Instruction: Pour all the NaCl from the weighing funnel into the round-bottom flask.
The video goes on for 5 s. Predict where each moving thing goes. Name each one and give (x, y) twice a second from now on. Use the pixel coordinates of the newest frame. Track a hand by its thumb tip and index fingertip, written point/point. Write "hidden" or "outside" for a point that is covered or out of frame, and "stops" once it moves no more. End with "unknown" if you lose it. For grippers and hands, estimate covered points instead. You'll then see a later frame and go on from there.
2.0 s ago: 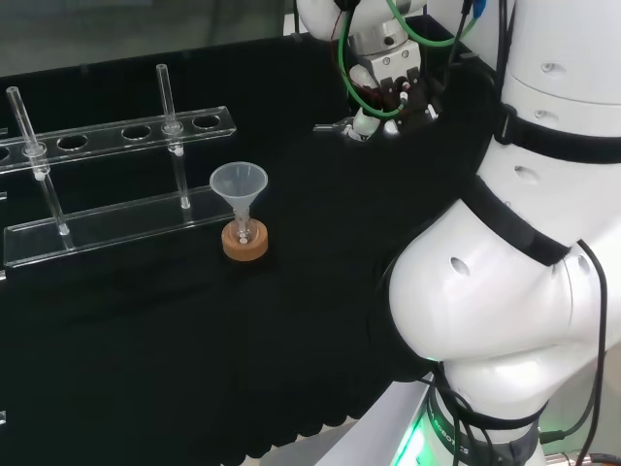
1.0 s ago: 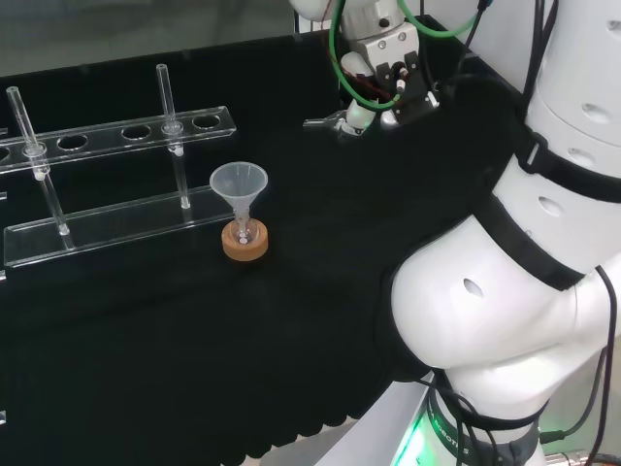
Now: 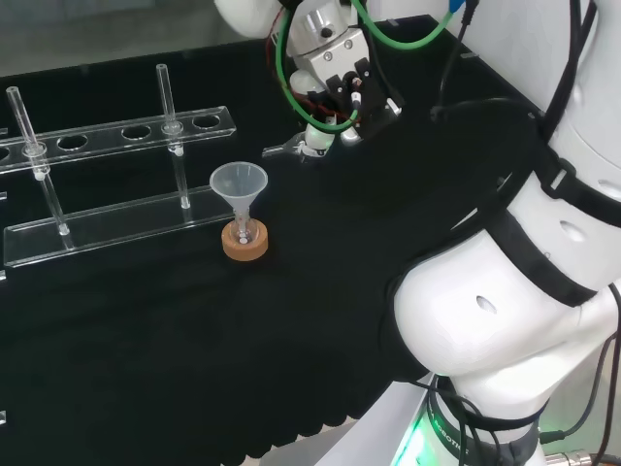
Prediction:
clear glass weighing funnel: (294, 147) (290, 149) (287, 151) (283, 152) (280, 153) (276, 153) (274, 154) (273, 154) stops
five-fingered robot hand: (310, 154)/(305, 137) (305, 156)/(300, 139) (301, 158)/(296, 140) (299, 158)/(292, 141) (297, 158)/(289, 141) (294, 158)/(285, 141) (291, 157)/(282, 141) (289, 158)/(280, 141) (287, 158)/(278, 142) stops

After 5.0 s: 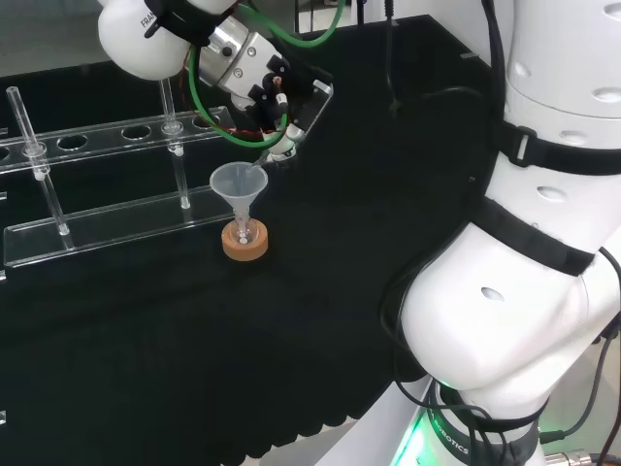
robot's hand: (299, 151) (293, 149) (294, 146) (298, 145) (298, 146) (299, 143) (291, 144) (296, 141) (291, 141) stops

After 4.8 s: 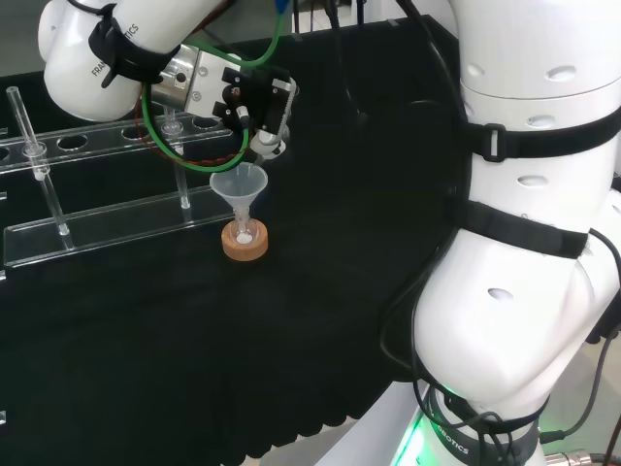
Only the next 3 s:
clear glass weighing funnel: (264, 153) (264, 153) (266, 147) (268, 141) (264, 139) (262, 138) (269, 136)
five-fingered robot hand: (277, 153)/(265, 141) (277, 153)/(265, 141) (279, 149)/(269, 135) (282, 144)/(274, 130) (279, 143)/(272, 127) (278, 143)/(271, 127) (285, 142)/(278, 125)

